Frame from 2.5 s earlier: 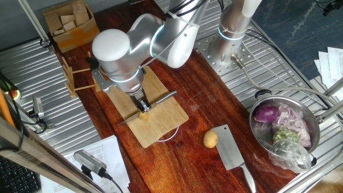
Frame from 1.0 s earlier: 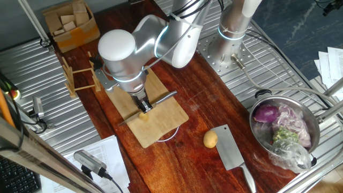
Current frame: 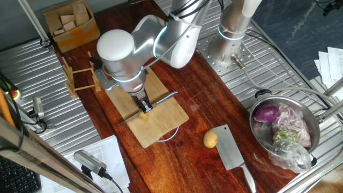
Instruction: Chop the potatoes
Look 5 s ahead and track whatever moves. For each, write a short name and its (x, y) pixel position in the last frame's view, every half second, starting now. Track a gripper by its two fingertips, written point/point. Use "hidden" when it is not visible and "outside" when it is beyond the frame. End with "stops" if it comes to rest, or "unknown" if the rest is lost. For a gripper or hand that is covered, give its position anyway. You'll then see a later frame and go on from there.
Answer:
gripper: (145, 109)/(145, 109) (144, 110)/(144, 110) (144, 109)/(144, 109) (144, 108)/(144, 108) (144, 108)/(144, 108) (144, 109)/(144, 109) (145, 110)/(143, 106) (146, 108)/(141, 101) (146, 103)/(142, 98) (143, 100)/(143, 100) (140, 88)/(140, 88)

